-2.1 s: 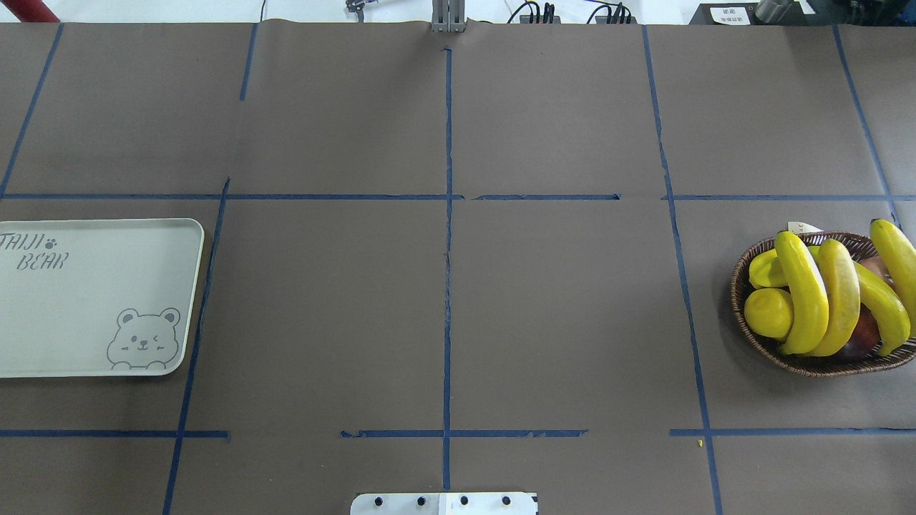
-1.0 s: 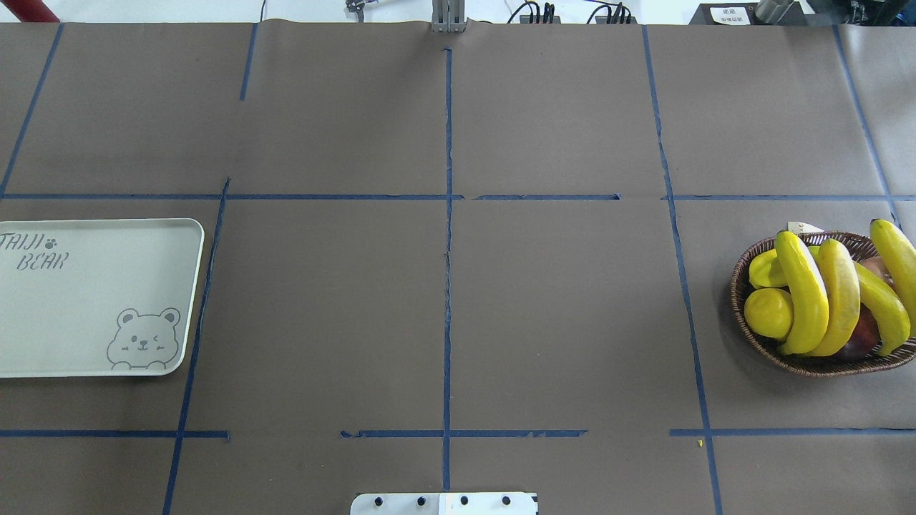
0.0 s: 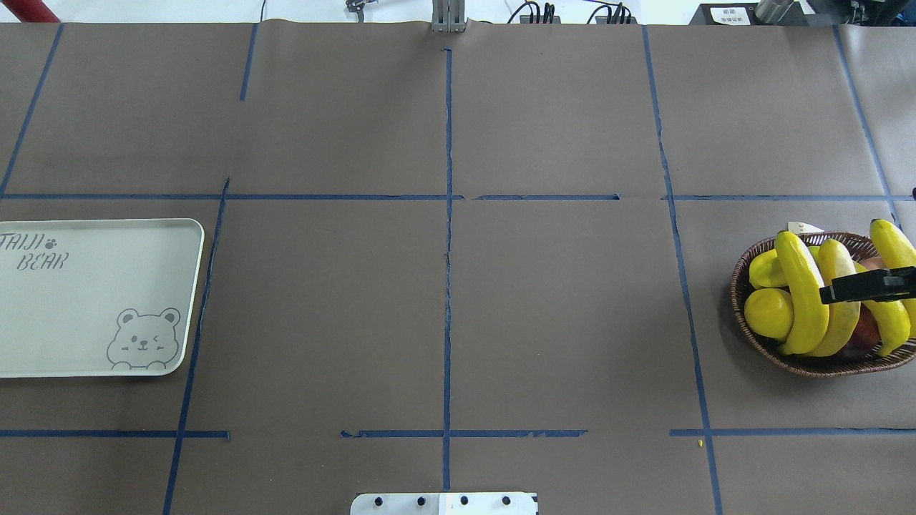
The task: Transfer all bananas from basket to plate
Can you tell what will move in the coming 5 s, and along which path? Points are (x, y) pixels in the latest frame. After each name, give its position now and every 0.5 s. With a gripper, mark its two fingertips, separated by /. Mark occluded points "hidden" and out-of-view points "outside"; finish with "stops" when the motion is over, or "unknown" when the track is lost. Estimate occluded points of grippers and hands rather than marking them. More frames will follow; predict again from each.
bright yellow banana: (806, 292) (806, 292) (806, 292) (805, 292) (804, 292) (799, 291) (803, 287) (809, 275) (766, 246) (662, 216) (524, 222)
robot's right gripper: (825, 296)/(882, 293) (798, 324)/(856, 320) (793, 334)/(844, 329) (784, 331)/(829, 325) (781, 327)/(823, 322) (789, 324)/(814, 321) (791, 319)/(816, 317) (800, 299)/(823, 299) (749, 259)/(770, 259) (623, 227)/(644, 231) (490, 237)/(514, 244)

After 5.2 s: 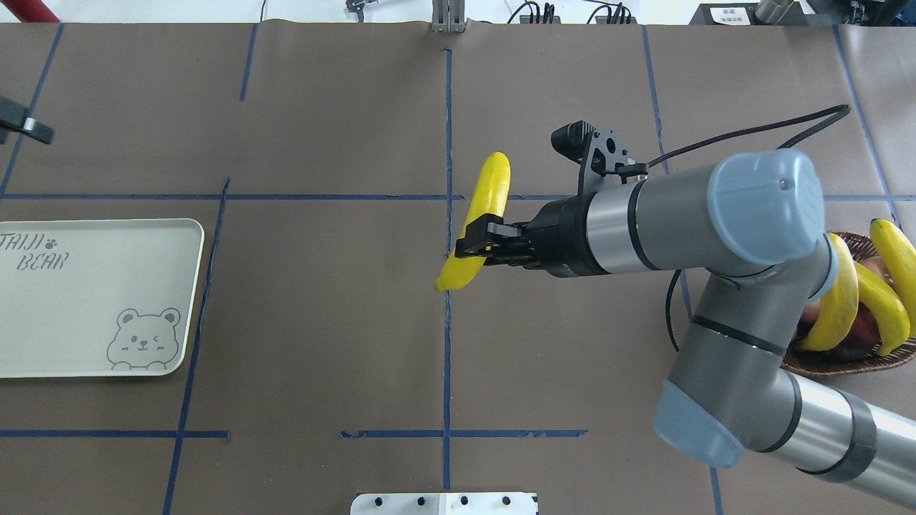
bright yellow banana: (481, 223) (429, 237) (410, 245) (401, 248) (401, 248) (400, 247) (398, 246) (380, 236) (318, 210) (208, 218) (78, 247)
robot's left gripper: (0, 138)/(43, 139) (158, 139)/(200, 125) (269, 153)/(313, 126) (358, 196)/(404, 166) (393, 238)/(440, 213) (408, 243)/(437, 228) (411, 238)/(432, 227) (398, 225)/(419, 214) (339, 194)/(357, 181) (196, 175)/(212, 159) (80, 225)/(97, 210)
robot's right gripper: (461, 248)/(485, 254) (403, 267)/(427, 273) (384, 277)/(408, 283) (375, 278)/(399, 284) (374, 278)/(399, 284) (375, 278)/(399, 284) (374, 276)/(405, 284) (375, 262)/(430, 278) (410, 243)/(467, 262) (465, 220)/(527, 241) (555, 195)/(621, 205)

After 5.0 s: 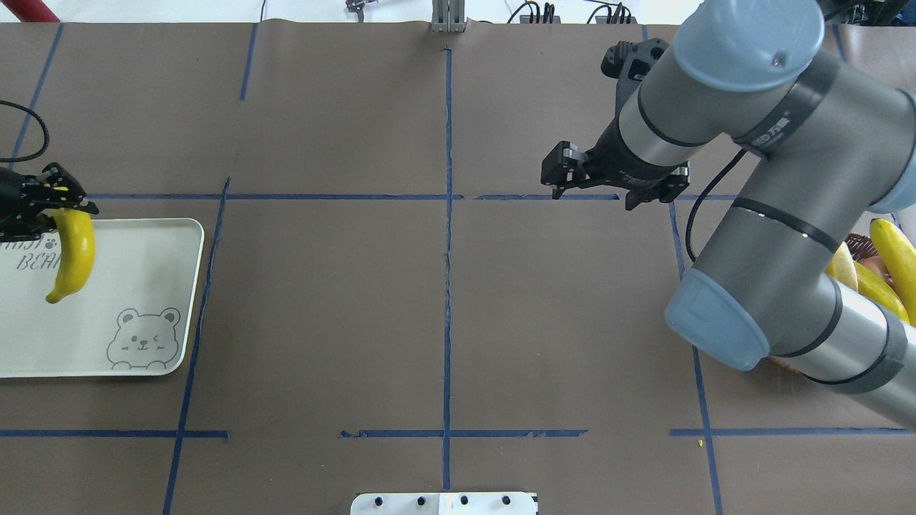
bright yellow banana: (74, 248) (48, 261) (21, 274) stops
robot's left gripper: (77, 227)/(95, 211) (23, 267)/(44, 254) (12, 275)/(33, 264) outside/(21, 250) outside/(11, 226) outside outside/(16, 181) outside/(20, 177) stops
robot's right gripper: (557, 194)/(624, 204) (610, 184)/(678, 187) (613, 185)/(681, 187) (612, 185)/(681, 187) (617, 186)/(686, 188) (673, 221)/(742, 216) (764, 279)/(830, 272) (808, 280)/(871, 288) (812, 298)/(872, 309) (817, 315)/(876, 324) (814, 319)/(861, 326)

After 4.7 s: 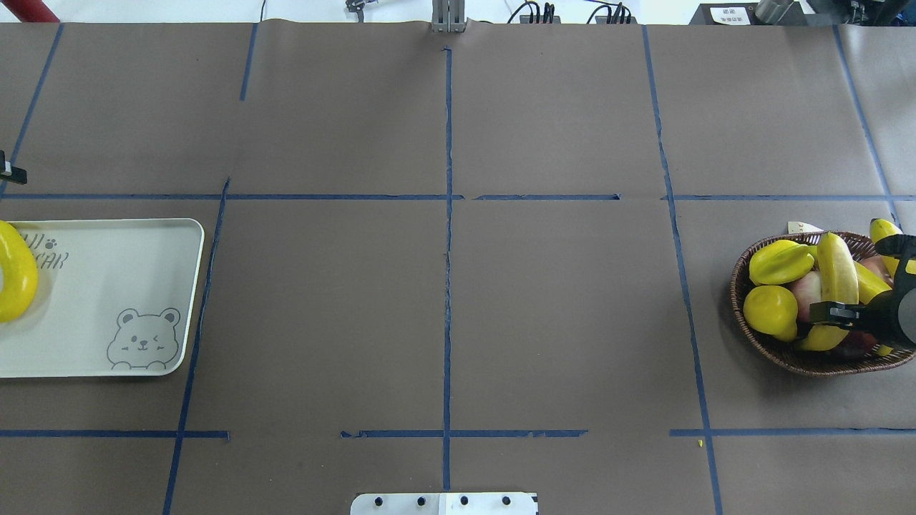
golden yellow banana: (836, 293) (836, 293) (814, 272) (790, 248) (743, 223) (583, 215) (475, 232) (449, 234) (422, 236) (405, 237) (404, 236)
robot's left gripper: outside/(23, 179) outside/(24, 180) outside/(25, 180) outside/(29, 180) (46, 176)/(89, 158) (155, 157)/(195, 130) (249, 170)/(291, 141) (330, 188)/(374, 153) (383, 214)/(428, 178) (397, 216)/(435, 186) (411, 211)/(428, 197)
robot's right gripper: (816, 317)/(868, 325) (818, 320)/(850, 325) (823, 318)/(849, 322) (811, 292)/(835, 298) (719, 240)/(739, 247) (558, 240)/(579, 248) (449, 262)/(472, 269) (396, 254)/(420, 261) (386, 251)/(411, 258) stops

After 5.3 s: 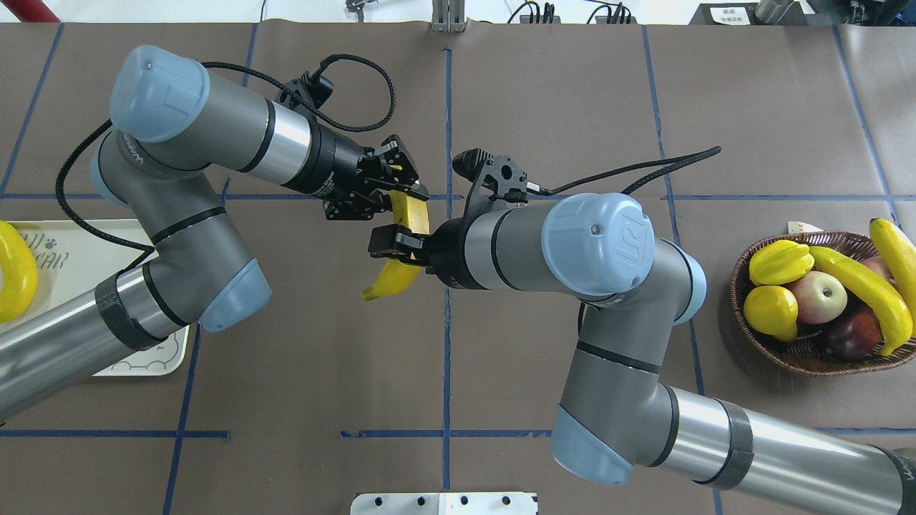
golden yellow banana: (404, 236) (380, 228) (298, 198) (217, 192) (106, 235) (82, 250) (57, 266) (47, 272) stops
robot's left gripper: (409, 211)/(426, 197) (393, 211)/(410, 197) (303, 178)/(317, 164) (189, 175)/(203, 160) (78, 227)/(93, 214) (38, 244)/(54, 231) (24, 245)/(48, 229) outside/(27, 201) (1, 213)/(49, 183) (20, 213)/(70, 206) (40, 207)/(89, 204)
robot's right gripper: (377, 251)/(422, 265) (393, 226)/(451, 246) (443, 200)/(502, 224) (512, 189)/(574, 204) (571, 176)/(636, 185) (579, 176)/(644, 184) (579, 177)/(644, 185) (587, 176)/(651, 184) (640, 183)/(707, 181) (714, 209)/(781, 196) (786, 254)/(847, 236)

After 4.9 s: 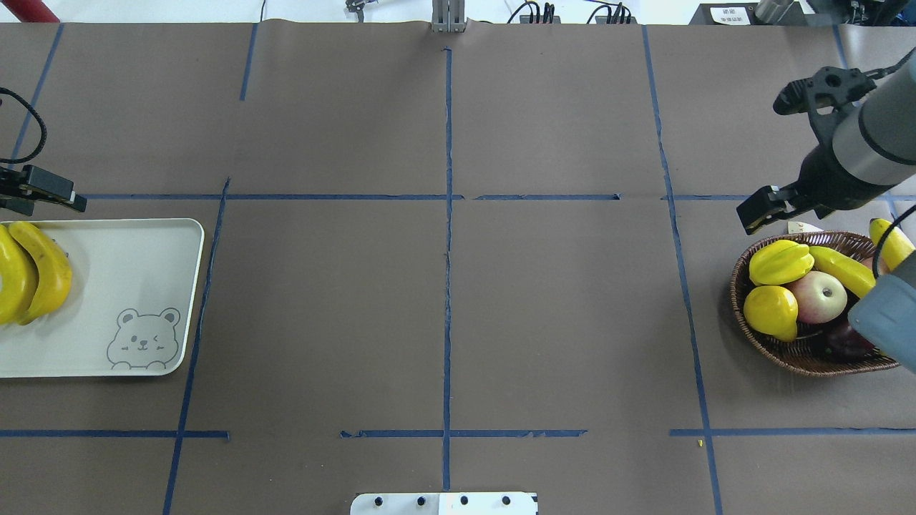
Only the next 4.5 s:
curved dark-tipped banana: (900, 269) (900, 269) (900, 269) (900, 269) (901, 269) (903, 268) (902, 266) (913, 243) hidden (889, 217)
robot's left gripper: (38, 208)/(87, 205) (41, 205)/(91, 203) (41, 205)/(90, 203) (41, 205)/(90, 203) (40, 205)/(90, 203) (40, 206)/(89, 203) (40, 206)/(89, 204) (40, 206)/(90, 204) (41, 206)/(90, 204) (54, 197)/(102, 195)
robot's right gripper: (770, 243)/(834, 227) (831, 272)/(888, 250) (888, 281)/outside (897, 285)/outside (901, 288)/outside (903, 289)/outside (907, 287)/outside outside outside (899, 224)/outside

